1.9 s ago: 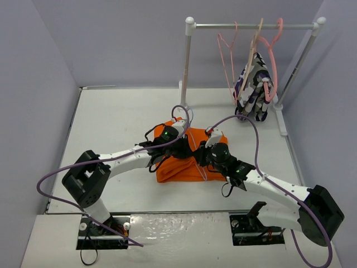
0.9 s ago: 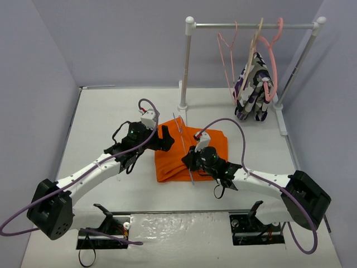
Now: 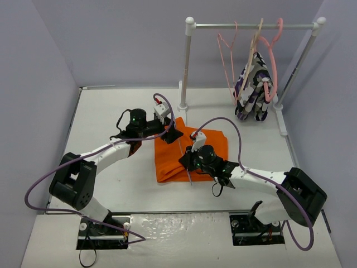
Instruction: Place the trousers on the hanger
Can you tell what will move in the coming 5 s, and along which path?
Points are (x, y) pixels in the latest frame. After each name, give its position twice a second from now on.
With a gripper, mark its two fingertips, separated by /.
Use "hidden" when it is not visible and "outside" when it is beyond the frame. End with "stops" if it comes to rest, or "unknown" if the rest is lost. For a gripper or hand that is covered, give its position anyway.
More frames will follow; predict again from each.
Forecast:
orange trousers: (190, 153) (190, 153) (190, 153) (190, 153) (190, 153) (190, 153) (191, 151) (193, 146) (192, 150) (190, 149) (188, 147)
light blue wire hanger: (182, 149) (181, 149) (181, 149) (179, 149) (178, 149) (176, 149) (168, 148) (164, 141) (162, 144) (160, 143) (158, 140)
thin pink wire hanger: (229, 63) (229, 63) (229, 63) (229, 63) (228, 63) (227, 63) (229, 57) (237, 56) (244, 61) stops
thick pink plastic hanger: (269, 63) (269, 63) (269, 63) (269, 63) (268, 63) (264, 60) stops
robot's left gripper: (177, 123)/(184, 132) (181, 127)/(184, 131) (182, 126)/(183, 126) (182, 130)/(182, 130) (181, 131)/(181, 132) (179, 131)/(179, 132) (171, 129)/(171, 129) (164, 120)/(164, 120) (162, 124)/(162, 125) (159, 124)/(159, 124) (155, 121)/(155, 121)
robot's right gripper: (179, 160)/(179, 160) (178, 160)/(178, 160) (176, 160)/(180, 159) (189, 145)/(199, 143) (183, 143)/(195, 143) (180, 145)/(187, 145) (178, 133)/(179, 133) (176, 117)/(177, 117) (166, 127)/(167, 127) (166, 114)/(166, 114) (167, 113)/(168, 113)

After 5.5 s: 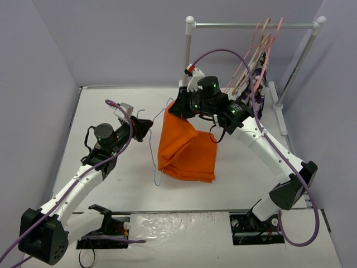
orange trousers: (186, 145) (185, 145) (185, 146) (184, 146) (181, 145) (178, 145) (176, 151) (174, 157) (172, 158) (171, 158) (169, 152)
light blue wire hanger: (157, 138) (157, 138) (157, 137) (157, 139) (154, 140) (150, 141) (147, 145) (143, 150) (141, 151) (140, 150) (143, 134)
robot's left gripper: (152, 121)/(152, 121) (152, 124)/(152, 124) (150, 122)/(150, 122) (154, 121)/(154, 121) (153, 121)/(153, 121) (145, 123)/(145, 123) (141, 131)/(141, 131) (138, 132)/(138, 132) (137, 133)/(137, 133) (137, 132)/(137, 132) (140, 112)/(140, 112)
robot's right gripper: (170, 110)/(170, 110) (169, 110)/(170, 110) (173, 113)/(173, 112) (173, 115)/(173, 115) (171, 114)/(171, 114) (182, 124)/(182, 124) (193, 146)/(193, 146) (198, 158)/(200, 157) (190, 135)/(193, 134) (195, 153)/(195, 153) (179, 130)/(186, 127)

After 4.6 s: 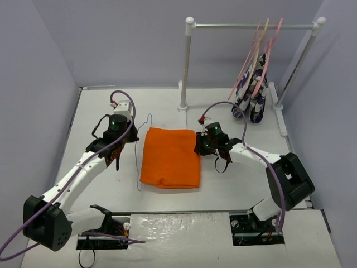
orange trousers: (171, 158) (168, 150) (164, 140) (156, 127) (162, 126) (164, 130) (160, 130) (162, 132) (177, 129) (197, 123) (201, 112)
light blue wire hanger: (140, 150) (145, 130) (148, 117) (146, 103) (153, 102) (153, 103) (152, 103) (155, 105) (173, 96) (196, 83) (206, 77)
robot's left gripper: (137, 129)/(137, 129) (143, 105)/(143, 105) (145, 86)/(145, 86) (148, 77)/(148, 77) (155, 75)/(155, 75) (155, 75)/(155, 75) (156, 76)/(156, 76) (153, 71)/(157, 71) (133, 66)/(152, 66) (127, 79)/(146, 79) (134, 92)/(151, 93)
robot's right gripper: (194, 150)/(196, 150) (176, 129)/(184, 125) (174, 120)/(183, 115) (167, 119)/(176, 113) (150, 117)/(157, 112) (140, 116)/(146, 112) (135, 113)/(138, 110) (138, 114)/(139, 113) (155, 110)/(155, 110) (182, 90)/(182, 90) (199, 84)/(199, 84)

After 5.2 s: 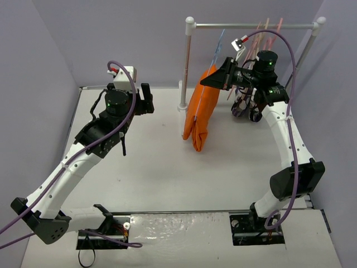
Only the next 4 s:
orange trousers: (201, 107) (205, 107) (207, 92) (201, 87) (205, 89) (206, 92) (214, 91) (213, 91) (206, 92)
light blue wire hanger: (209, 75) (209, 72) (209, 58) (208, 50) (209, 53) (210, 57) (217, 56) (217, 57) (212, 61)
thick pink plastic hanger: (266, 60) (266, 60) (266, 60) (266, 59) (265, 58) (266, 59) (267, 60) (270, 61) (274, 61)
purple camouflage garment: (250, 90) (250, 90) (250, 90) (250, 90) (250, 87) (255, 84) (255, 90) (257, 88) (262, 82)
robot's left gripper: (134, 94)/(151, 94) (132, 96)/(148, 95) (132, 99)/(148, 99) (129, 100)/(145, 100) (127, 102)/(143, 101) (126, 104)/(142, 103) (123, 106)/(139, 105) (113, 111)/(133, 110) (89, 132)/(113, 130)
robot's right gripper: (200, 82)/(200, 82) (200, 82)/(200, 82) (200, 65)/(200, 65) (200, 57)/(200, 57) (203, 59)/(203, 59) (201, 65)/(201, 65) (204, 65)/(209, 68) (222, 80)/(238, 79) (253, 117)/(277, 119)

